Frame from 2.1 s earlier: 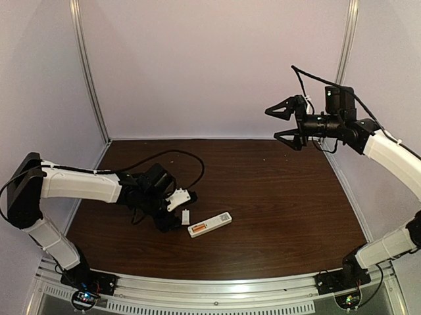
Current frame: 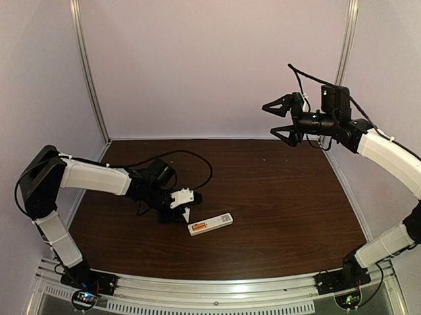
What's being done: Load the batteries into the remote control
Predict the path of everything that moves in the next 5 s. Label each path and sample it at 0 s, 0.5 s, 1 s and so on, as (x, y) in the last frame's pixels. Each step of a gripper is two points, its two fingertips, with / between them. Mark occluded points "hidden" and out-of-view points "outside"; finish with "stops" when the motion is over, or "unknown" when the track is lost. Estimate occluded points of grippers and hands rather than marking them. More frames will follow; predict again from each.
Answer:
left gripper: (185, 220)/(182, 214) (186, 220)/(183, 214) (188, 219)/(184, 213) (186, 216)/(183, 211) (184, 213)/(181, 209) (181, 208)/(178, 204) (177, 201)/(175, 197) (173, 194)/(172, 191) (170, 187)/(168, 185) (168, 190)/(167, 187) (170, 195)/(169, 193)
right gripper: (262, 108)/(270, 131) (263, 112)/(272, 135) (264, 117)/(273, 139) (264, 126)/(273, 146) (264, 136)/(273, 153) (252, 151)/(259, 165) (235, 169)/(240, 178) (217, 186)/(221, 192) (200, 204)/(202, 205) (192, 209)/(194, 210) (191, 212)/(193, 214)

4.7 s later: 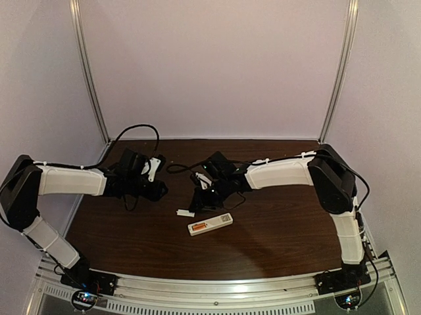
white battery cover: (186, 213) (186, 213) (186, 213) (186, 213) (186, 213) (186, 213) (187, 214) (188, 214) (189, 213) (189, 196) (187, 171)
left gripper: (168, 191)/(166, 188) (172, 198)/(171, 196) (176, 203)/(176, 201) (176, 204)/(175, 202) (176, 203)/(175, 201) (177, 206)/(176, 204) (179, 214)/(178, 211) (182, 215)/(184, 211) (183, 213)/(184, 210) (183, 196)/(183, 193) (180, 172)/(180, 169)
right gripper: (189, 211)/(191, 212) (191, 213)/(193, 215) (195, 213)/(196, 214) (193, 211)/(195, 213) (191, 210)/(193, 212) (192, 211)/(194, 212) (192, 212)/(194, 214) (193, 212)/(194, 214) (193, 204)/(195, 206) (203, 176)/(204, 178) (210, 158)/(213, 165)

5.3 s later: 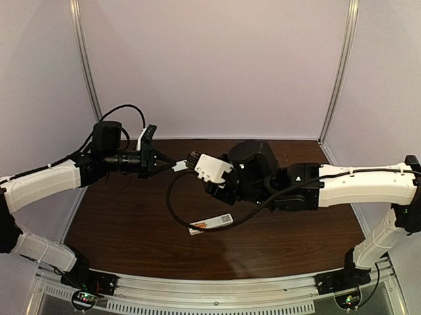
white battery cover: (182, 165) (184, 168) (184, 171) (186, 170) (187, 169) (189, 163) (219, 132) (222, 135) (217, 146) (216, 151) (215, 155)
left gripper: (176, 165)/(176, 163) (175, 169)/(176, 166) (176, 171)/(176, 168) (177, 170)/(177, 167) (178, 169)/(178, 166) (171, 166)/(176, 149) (146, 143)/(149, 134) (172, 159)/(163, 147) (201, 169)/(188, 153) (209, 169)/(199, 155) (215, 168)/(207, 157)
right gripper: (199, 173)/(207, 187) (201, 167)/(197, 204) (191, 166)/(191, 203) (189, 168)/(189, 189) (186, 169)/(187, 176) (190, 162)/(191, 167) (218, 130)/(219, 134) (221, 134)/(221, 137) (217, 145)/(217, 148) (216, 151)/(216, 154) (215, 156)/(215, 159)

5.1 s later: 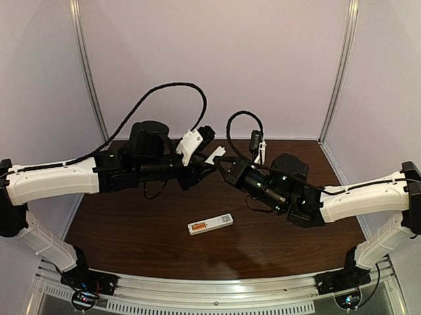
white battery cover: (215, 156) (204, 162) (194, 167) (187, 208) (189, 222) (194, 223) (196, 224) (197, 224) stops
left gripper: (216, 168)/(210, 158) (205, 173)/(199, 165) (194, 177)/(189, 172) (184, 216)/(180, 210) (185, 227)/(183, 223) (190, 228)/(188, 224) (191, 229)/(189, 224) (192, 229)/(190, 225) stops
right gripper: (214, 157)/(214, 161) (216, 157)/(215, 160) (218, 156)/(216, 160) (221, 181)/(221, 184) (216, 200)/(216, 203) (217, 200)/(217, 203) (216, 201)/(219, 207) (219, 199)/(221, 204) (223, 196)/(224, 199) (226, 192)/(226, 195) (226, 192)/(226, 195)

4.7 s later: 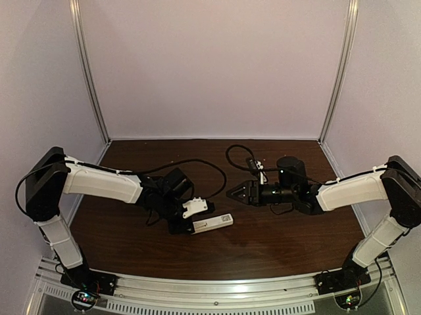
left gripper: (195, 231)/(193, 225) (195, 232)/(193, 225) (196, 230)/(193, 224) (187, 223)/(185, 219) (179, 216)/(177, 214) (182, 222)/(181, 219) (185, 226)/(184, 223) (186, 230)/(185, 227) (190, 227)/(190, 224) stops
right gripper: (226, 192)/(226, 195) (226, 192)/(226, 195) (226, 194)/(226, 196) (216, 203)/(217, 206) (206, 213)/(207, 216) (195, 219)/(197, 222) (193, 221)/(195, 224) (194, 225)/(196, 228) (195, 228)/(197, 231) (193, 220)/(194, 223) (191, 218)/(193, 220)

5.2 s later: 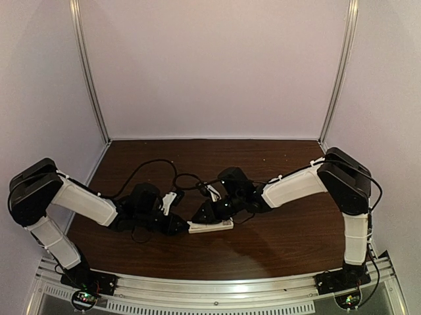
right gripper: (191, 219)/(193, 222) (193, 223)/(195, 226) (194, 223)/(195, 226) (195, 223)/(196, 226) (196, 223)/(197, 225) (196, 222)/(198, 225) (197, 222)/(198, 225) (198, 222)/(199, 225) (207, 222)/(208, 224) (223, 222)/(224, 224) (230, 222)/(231, 224)

